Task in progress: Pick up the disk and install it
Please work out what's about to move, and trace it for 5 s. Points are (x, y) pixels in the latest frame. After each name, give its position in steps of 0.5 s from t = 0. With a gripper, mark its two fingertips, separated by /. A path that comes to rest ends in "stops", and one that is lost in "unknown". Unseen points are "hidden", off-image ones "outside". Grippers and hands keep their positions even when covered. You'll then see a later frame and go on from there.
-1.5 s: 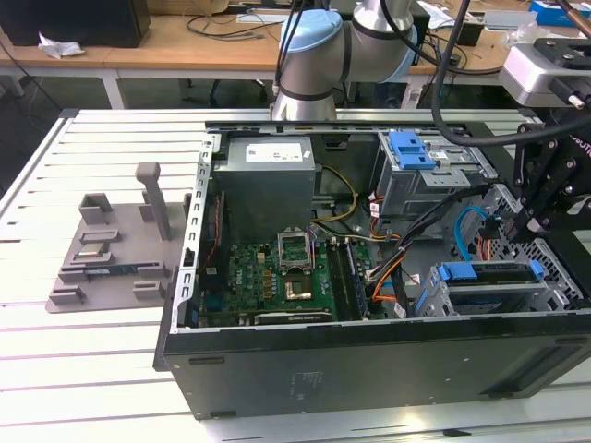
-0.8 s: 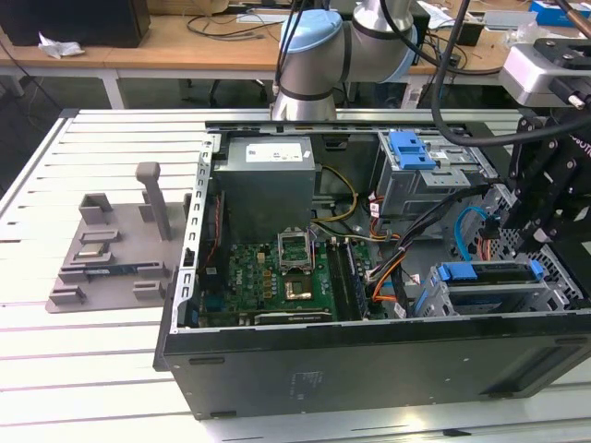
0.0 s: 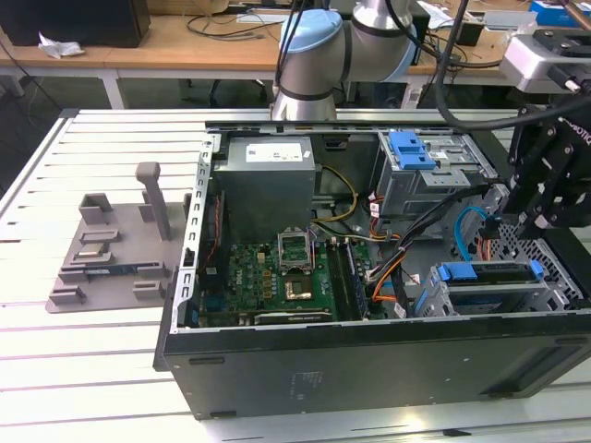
black two-finger gripper: (499, 215)/(519, 242) (496, 218)/(513, 239) (494, 220)/(506, 237) (491, 223)/(500, 235) (489, 225)/(494, 233) (487, 226)/(491, 232) (487, 227)/(490, 233) (485, 227)/(490, 234) stops

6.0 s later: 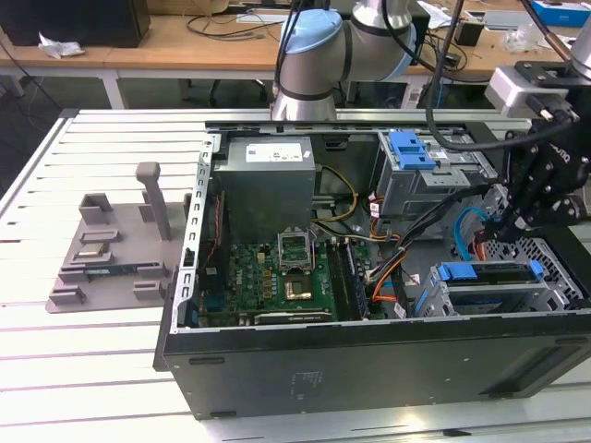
multicolored power cable with black plug: (484, 242) (496, 249) stops
black two-finger gripper: (483, 234)/(488, 239) (504, 254)/(509, 260) (506, 260)/(511, 266) (506, 260)/(510, 266) (504, 261)/(508, 267) stops

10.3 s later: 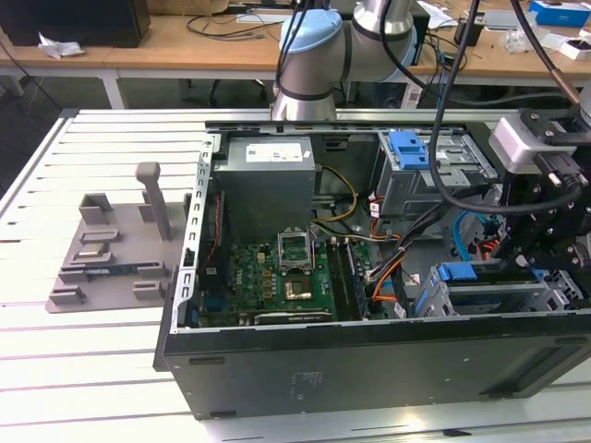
black two-finger gripper: (495, 267)/(500, 272) (502, 258)/(506, 263) (509, 249)/(513, 254) (515, 240)/(520, 245) (513, 226)/(529, 247) (497, 217)/(516, 242) (486, 215)/(500, 237) (482, 220)/(491, 236) (483, 233)/(487, 238) (485, 245)/(489, 251) (485, 254)/(489, 259)

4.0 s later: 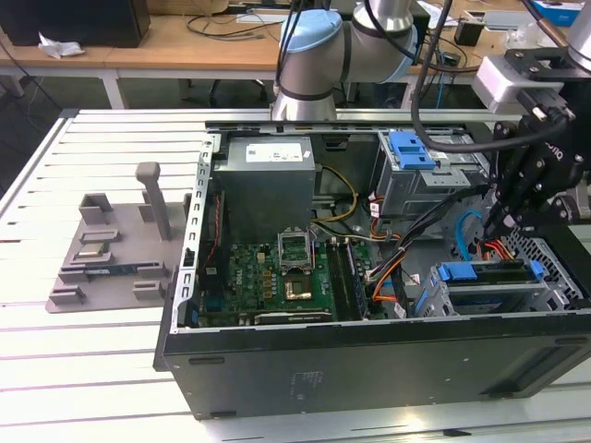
blue SATA data cable: (474, 232) (475, 237) (476, 240) stops
black two-finger gripper: (483, 233)/(487, 238) (485, 245)/(489, 251) (485, 254)/(489, 259) (485, 260)/(489, 266) (484, 263)/(488, 269) (484, 263)/(488, 269) (485, 263)/(489, 269) (488, 264)/(491, 269) (494, 257)/(498, 263) (492, 255)/(496, 261) (488, 256)/(492, 261)

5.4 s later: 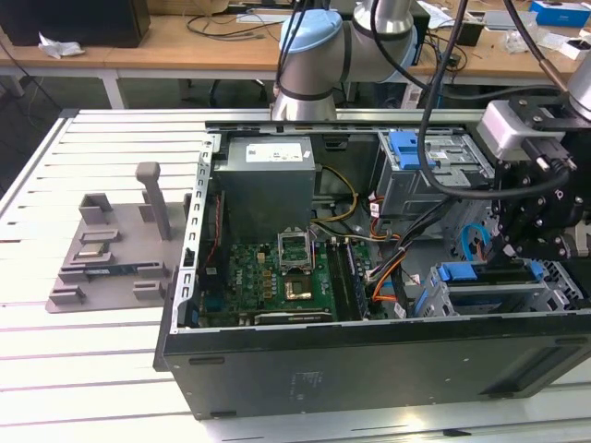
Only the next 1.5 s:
black two-finger gripper: (485, 259)/(489, 265) (492, 249)/(496, 255) (498, 242)/(502, 248) (502, 237)/(507, 243)

